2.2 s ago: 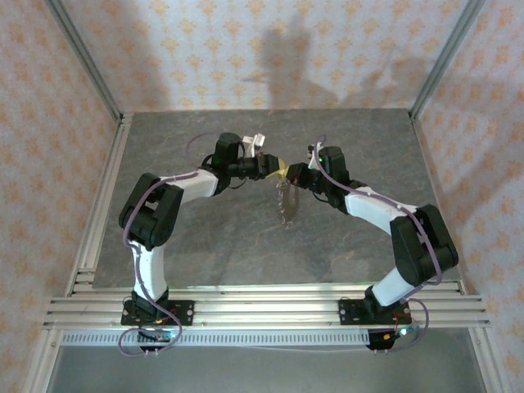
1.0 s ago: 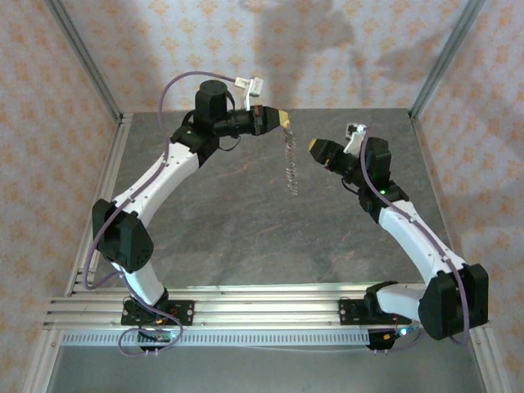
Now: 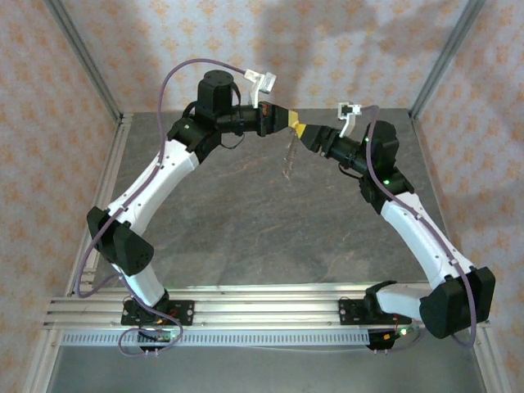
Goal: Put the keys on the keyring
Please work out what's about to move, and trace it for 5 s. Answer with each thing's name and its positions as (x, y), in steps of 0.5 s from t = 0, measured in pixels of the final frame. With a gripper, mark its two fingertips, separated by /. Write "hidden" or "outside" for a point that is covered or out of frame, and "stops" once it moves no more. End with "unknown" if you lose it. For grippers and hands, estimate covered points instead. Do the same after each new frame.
metal key holder plate with rings: (291, 156) (291, 160) (289, 149) (301, 150) (297, 152) (296, 148) (296, 142) (302, 134) (313, 125) (315, 116) (314, 112)
key with yellow tag: (294, 124) (296, 124) (299, 124) (302, 122) (299, 120) (299, 119) (300, 119) (299, 126) (305, 130) (308, 129) (309, 128)
robot's left gripper: (296, 115)/(296, 116) (298, 114)/(298, 114) (300, 114)/(300, 114) (303, 114)/(303, 114) (299, 111)/(299, 111) (299, 106)/(299, 106) (299, 108)/(299, 108) (289, 113)/(289, 113) (274, 120)/(289, 118) (261, 107)/(276, 105) (272, 109)/(284, 112)
robot's right gripper: (298, 128)/(307, 128) (294, 130)/(303, 130) (294, 130)/(302, 129) (310, 126)/(320, 125) (302, 137)/(314, 137) (289, 145)/(304, 145) (299, 142)/(302, 142) (304, 135)/(304, 135) (319, 130)/(319, 130) (316, 124)/(316, 124) (320, 117)/(320, 117)

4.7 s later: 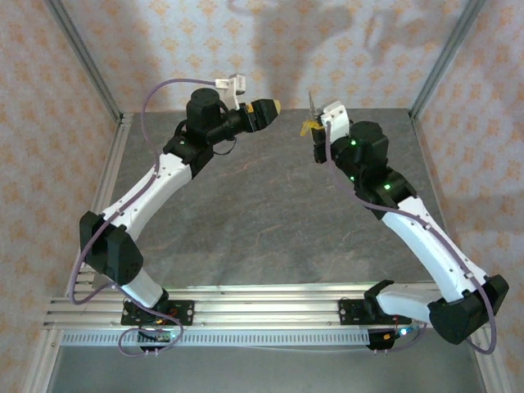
metal key holder plate with rings: (314, 113) (314, 111) (312, 113) (310, 114) (312, 113) (315, 114) (319, 116) (320, 117) (309, 120) (303, 109) (300, 99)
key with yellow tag: (306, 128) (311, 128) (310, 129) (308, 130) (309, 130) (312, 130) (314, 131) (314, 131) (303, 132) (290, 128) (283, 122)
robot's left gripper: (264, 107)/(278, 104) (273, 110)/(285, 117) (290, 123)/(301, 137) (298, 121)/(308, 135) (306, 123)/(312, 132) (311, 129)/(311, 129) (310, 128)/(310, 128) (298, 122)/(307, 137) (285, 127)/(296, 144) (268, 133)/(280, 147) (267, 121)/(280, 135)
robot's right gripper: (316, 123)/(316, 123) (317, 119)/(317, 119) (314, 123)/(315, 123) (313, 123)/(313, 123) (314, 123)/(315, 123) (316, 124)/(316, 124) (323, 125)/(323, 125) (323, 126)/(323, 126) (308, 120)/(308, 120) (308, 110)/(308, 110) (303, 104)/(303, 104)

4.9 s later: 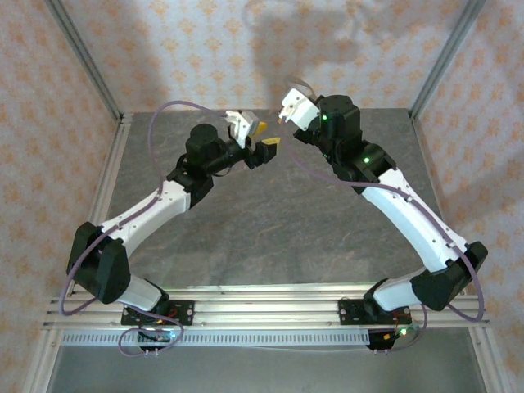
metal key holder plate with rings: (300, 99) (299, 101) (300, 99) (301, 98) (304, 98) (307, 99) (309, 102) (307, 108) (306, 112) stops
robot's left gripper: (266, 125)/(279, 139) (275, 114)/(287, 128) (283, 107)/(295, 122) (291, 105)/(299, 119) (298, 112)/(301, 117) (299, 114)/(299, 115) (291, 109)/(291, 110) (285, 108)/(285, 109) stops
robot's right gripper: (304, 103)/(304, 103) (301, 105)/(301, 105) (301, 106)/(301, 106) (304, 105)/(304, 105) (306, 104)/(306, 104) (307, 107)/(307, 107) (315, 107)/(315, 107) (312, 114)/(312, 114) (310, 118)/(310, 117) stops

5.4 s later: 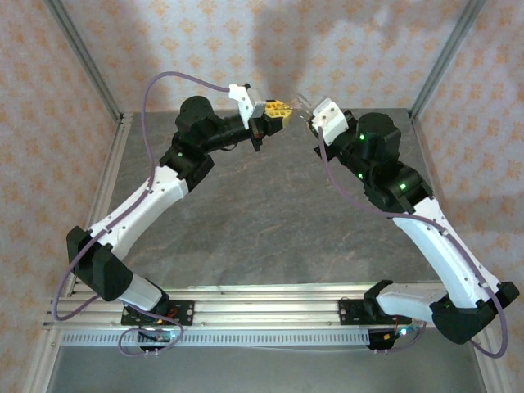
metal key holder plate with rings: (307, 112) (307, 112) (307, 111) (308, 111) (309, 110) (308, 109) (308, 107) (301, 117) (291, 131) (282, 157) (272, 174)
key with yellow tag: (286, 116) (288, 117) (290, 118) (292, 122) (291, 120) (290, 115) (293, 107) (292, 105) (288, 112) (284, 131) (275, 150)
robot's left gripper: (289, 108)/(289, 108) (289, 106)/(290, 107) (294, 111)/(294, 112) (295, 116)/(296, 116) (292, 111)/(293, 112) (291, 104)/(292, 105) (297, 98)/(297, 99) (295, 99)/(295, 100) (291, 109)/(291, 110) (287, 133)/(287, 134) (276, 157)/(277, 158)
robot's right gripper: (315, 117)/(315, 117) (315, 117)/(315, 117) (314, 115)/(314, 115) (315, 115)/(315, 115) (317, 115)/(317, 115) (315, 117)/(315, 117) (315, 115)/(315, 115) (321, 122)/(332, 116) (339, 105)/(351, 101) (339, 103)/(349, 101) (331, 119)/(338, 119)

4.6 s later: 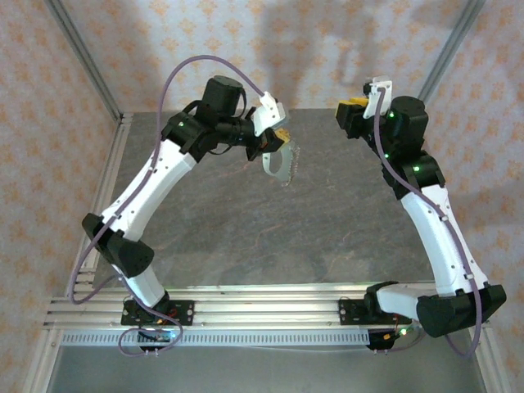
metal key holder plate with rings: (281, 162) (269, 177) (281, 158) (292, 140) (279, 127) (291, 129) (278, 137) (273, 154) (272, 165) (245, 180) (254, 197)
key with yellow tag: (283, 136) (273, 153) (283, 139) (293, 124) (295, 104) (287, 107) (283, 114) (279, 127) (268, 147) (250, 163) hidden
robot's left gripper: (287, 138)/(287, 139) (273, 158)/(273, 158) (271, 156)/(272, 157) (294, 128)/(294, 128) (299, 98)/(299, 97) (289, 101)/(289, 100) (284, 107)/(284, 106) (281, 120)/(281, 119) (270, 141)/(270, 140) (248, 161)/(248, 161) (270, 176)/(270, 175)
robot's right gripper: (340, 103)/(349, 101) (329, 122)/(336, 122) (321, 134)/(327, 135) (317, 140)/(323, 141) (318, 133)/(325, 134) (313, 132)/(321, 133) (299, 137)/(307, 137) (297, 140)/(306, 140) (297, 154)/(306, 154) (299, 164)/(307, 164) (310, 165)/(319, 166)

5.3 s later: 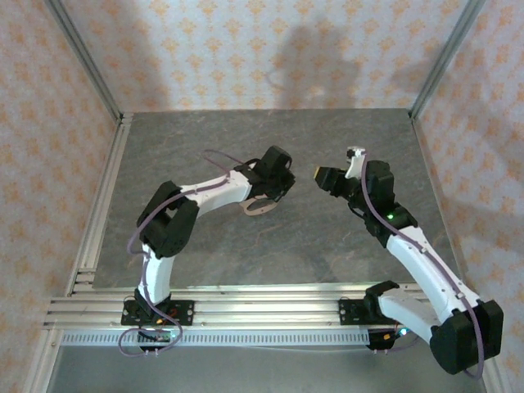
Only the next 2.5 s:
metal key holder plate with rings: (260, 204) (276, 195) stops
robot's left gripper: (290, 184)/(290, 183) (322, 189)/(337, 173) (290, 148)/(309, 135) (162, 154)/(194, 147) (142, 191)/(171, 184) (155, 187)/(183, 183)
robot's right gripper: (318, 169)/(327, 170) (325, 173)/(335, 175) (342, 167)/(361, 173) (372, 160)/(401, 176) (372, 178)/(399, 191) (360, 181)/(387, 190)

